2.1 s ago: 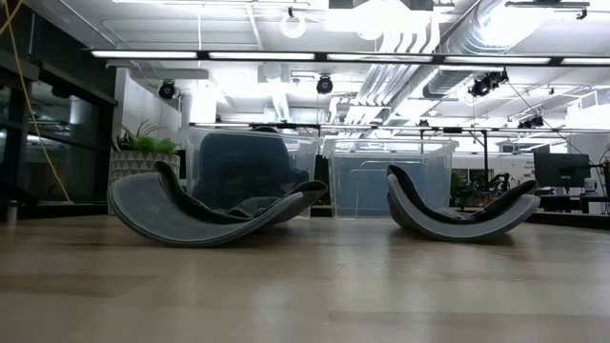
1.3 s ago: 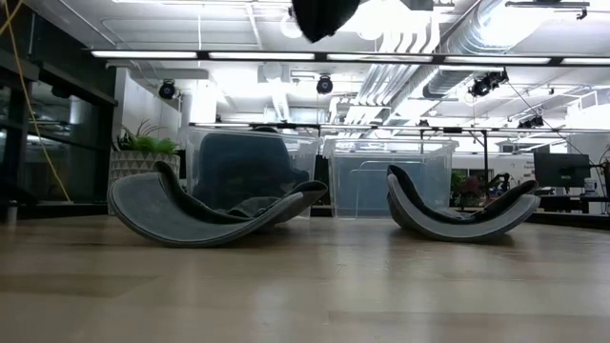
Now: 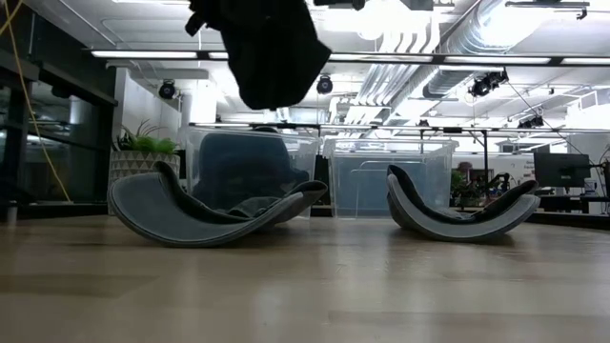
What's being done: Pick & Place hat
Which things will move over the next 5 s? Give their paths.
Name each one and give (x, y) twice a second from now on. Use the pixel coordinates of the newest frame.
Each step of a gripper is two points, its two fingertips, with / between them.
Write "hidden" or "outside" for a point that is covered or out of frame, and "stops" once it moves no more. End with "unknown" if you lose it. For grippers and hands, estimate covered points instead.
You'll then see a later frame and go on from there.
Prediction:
black baseball cap: (274, 50) (259, 61) (256, 61) (256, 59) (257, 57) (260, 57) (250, 61) (250, 58) (255, 57) (259, 60) (260, 63)
robot's left gripper: (252, 40)/(252, 40) (239, 52)/(239, 52) (238, 52)/(238, 52) (239, 49)/(239, 49) (239, 48)/(239, 48) (244, 43)/(244, 43) (244, 43)/(244, 43) (249, 37)/(249, 37) (249, 37)/(249, 37) (250, 35)/(251, 34) (224, 16)/(235, 7)
robot's right gripper: outside/(314, 4) (289, 8)/(294, 18) outside/(287, 9) outside/(285, 8) (277, 2)/(284, 16) (279, 21)/(284, 32) (278, 31)/(283, 42) (277, 30)/(282, 41) (283, 40)/(283, 41) (284, 41)/(284, 41) (292, 52)/(292, 52)

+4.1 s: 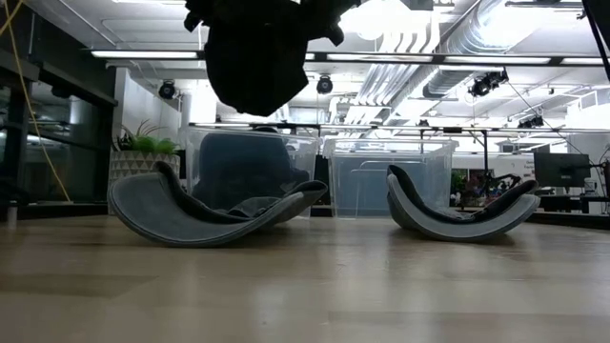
black baseball cap: (255, 57) (260, 61) (257, 63) (245, 81) (242, 126) (249, 152) stops
robot's left gripper: (249, 36)/(249, 36) (250, 35)/(253, 33) (215, 6)/outside outside outside (200, 8)/outside (198, 10)/outside (196, 13)/outside (190, 36)/(198, 14) (172, 103)/(186, 77) (131, 144)/(154, 119)
robot's right gripper: (283, 40)/(283, 41) (285, 43)/(285, 43) (292, 53)/(292, 53) (269, 67)/(269, 67) (264, 124)/(264, 124) (276, 146)/(276, 146) (271, 146)/(273, 147) (266, 114)/(273, 118) (295, 29)/(301, 38) (330, 37)/(337, 47) (348, 103)/(353, 111)

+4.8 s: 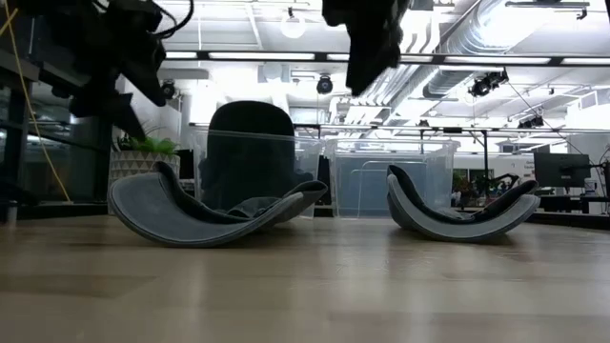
gray baseball cap: (216, 208) (216, 208) (216, 208) (216, 208) (222, 206) (234, 203) (254, 203) (266, 210) stops
robot's left gripper: (145, 133)/(163, 107) (121, 156)/(151, 131) (128, 183)/(167, 154) (133, 206)/(177, 175) (149, 202)/(188, 171) (168, 188)/(169, 187) (211, 132)/(212, 132) (207, 111)/(207, 111) (152, 141)/(152, 141) (97, 141)/(97, 141) (135, 150)/(135, 150)
robot's right gripper: (352, 87)/(357, 95) (351, 99)/(353, 108) (387, 91)/(383, 98) (425, 66)/(423, 79) (425, 62)/(423, 76) (426, 60)/(423, 75) (429, 43)/(422, 63) (402, 8)/(391, 32) (332, 46)/(316, 65) (320, 115)/(300, 126) (425, 174)/(398, 185)

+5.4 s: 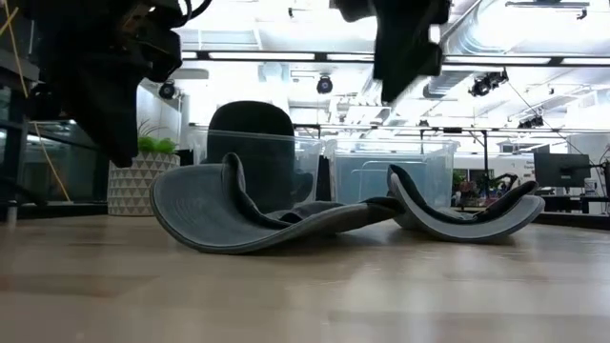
gray baseball cap: (266, 210) (266, 210) (266, 210) (265, 210) (264, 210) (254, 207) (243, 199) (265, 169) (306, 104) (322, 51) (321, 38)
robot's left gripper: (132, 159)/(132, 159) (100, 168)/(100, 168) (138, 167)/(138, 167) (139, 167)/(139, 167) (137, 168)/(137, 168) (136, 168)/(136, 168) (135, 168)/(135, 168) (130, 119)/(133, 110) (156, 87)/(161, 73) (174, 73)/(179, 57) (193, 64)/(201, 49)
robot's right gripper: (385, 81)/(390, 101) (358, 84)/(388, 119) (352, 131)/(384, 163) (343, 175)/(377, 207) (320, 188)/(352, 218) (330, 203)/(348, 218) (328, 201)/(329, 202) (349, 152)/(350, 153) (357, 72)/(357, 72) (377, 22)/(377, 23) outside

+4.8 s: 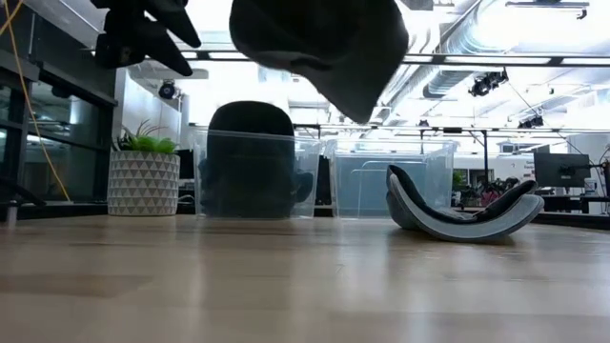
gray baseball cap: (322, 40) (319, 35) (315, 30) (316, 19) (319, 7) (320, 0) (318, 0) stops
robot's left gripper: (192, 64)/(199, 48) (203, 68)/(211, 54) (212, 68)/(220, 59) (238, 66)/(253, 52) (260, 36)/(281, 9) (294, 25)/outside (304, 11)/outside (307, 6)/(308, 6) (307, 5)/(307, 5) (308, 10)/(308, 10) (307, 15)/(307, 15)
robot's right gripper: outside outside outside outside/(347, 0) outside outside outside outside outside outside outside

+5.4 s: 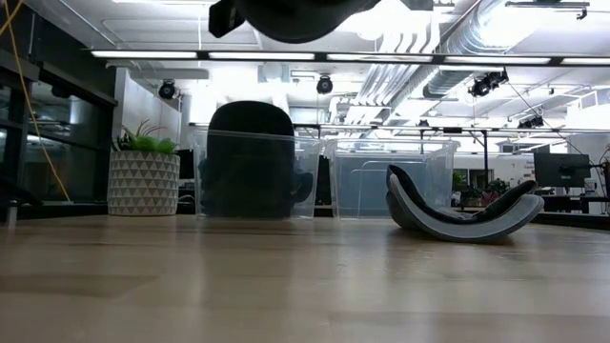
gray baseball cap: (310, 0) (315, 0) (326, 11) (327, 11) (329, 10) (335, 15) (360, 39) (376, 54) hidden hidden hidden
robot's left gripper: (295, 13)/(295, 13) (273, 42)/(273, 42) (273, 57)/(273, 57) (275, 58)/(275, 58) (279, 55)/(279, 55) (281, 52)/(281, 52) (280, 55)/(282, 46) (276, 38)/(285, 8) (314, 1)/outside outside outside
robot's right gripper: outside outside outside/(308, 5) outside/(294, 5) outside outside outside (341, 1)/(341, 2) outside outside outside

